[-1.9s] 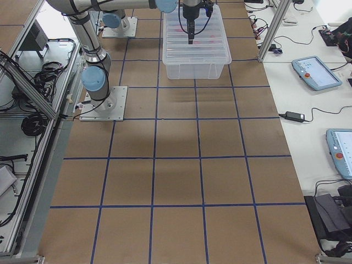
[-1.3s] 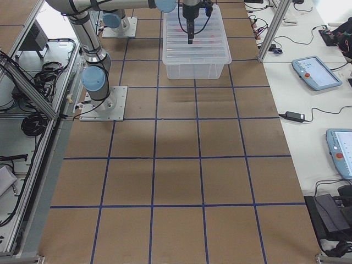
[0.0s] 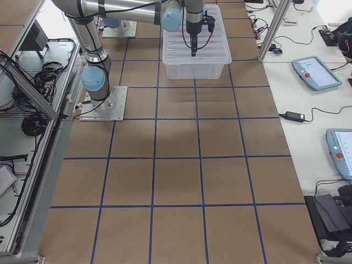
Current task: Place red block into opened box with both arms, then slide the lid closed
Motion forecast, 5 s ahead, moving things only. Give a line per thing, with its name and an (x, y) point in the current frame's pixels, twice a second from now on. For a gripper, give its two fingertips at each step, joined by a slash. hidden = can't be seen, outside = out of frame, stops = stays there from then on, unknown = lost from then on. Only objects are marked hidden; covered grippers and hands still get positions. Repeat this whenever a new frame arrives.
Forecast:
clear plastic box lid: (195, 34) (195, 34) (195, 34) (195, 37) (195, 40) (195, 44) (195, 49) (195, 53) (195, 57) stops
robot's left gripper: outside outside outside outside outside outside outside outside outside outside/(198, 5) (195, 6)/(195, 12)
robot's right gripper: (193, 46)/(193, 56) (191, 57)/(191, 68) (193, 61)/(194, 71) (197, 62)/(198, 72) (197, 67)/(198, 76) (196, 76)/(196, 85) (196, 85)/(194, 95) (196, 88)/(193, 97) (195, 89)/(193, 98) (194, 91)/(192, 101) (195, 86)/(193, 96)

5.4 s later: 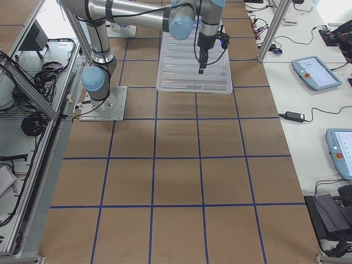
robot's left gripper: (192, 11)/(192, 16) (194, 11)/(194, 13) outside/(201, 2) outside (196, 9)/(196, 12) (195, 20)/(195, 22) (191, 27)/(192, 30) (192, 24)/(193, 30) (197, 3)/(198, 10) outside outside
robot's right gripper: (201, 63)/(201, 73) (197, 33)/(196, 45) (195, 33)/(193, 44) (195, 33)/(193, 44) (194, 33)/(193, 45) (194, 33)/(193, 45) (196, 36)/(194, 48) (197, 52)/(197, 65) (190, 75)/(190, 89) (184, 86)/(184, 99) (181, 95)/(181, 107)

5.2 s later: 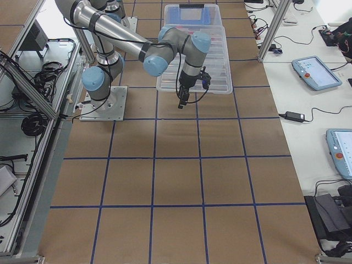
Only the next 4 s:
clear plastic box lid: (195, 59) (195, 54) (196, 50) (196, 45) (196, 41) (195, 37) stops
robot's right gripper: (180, 96)/(180, 108) (181, 97)/(182, 108) (188, 87)/(188, 99) (192, 73)/(193, 84) (191, 63)/(192, 74) (193, 58)/(195, 69) (191, 35)/(192, 46) (189, 26)/(189, 37) (190, 24)/(190, 34)

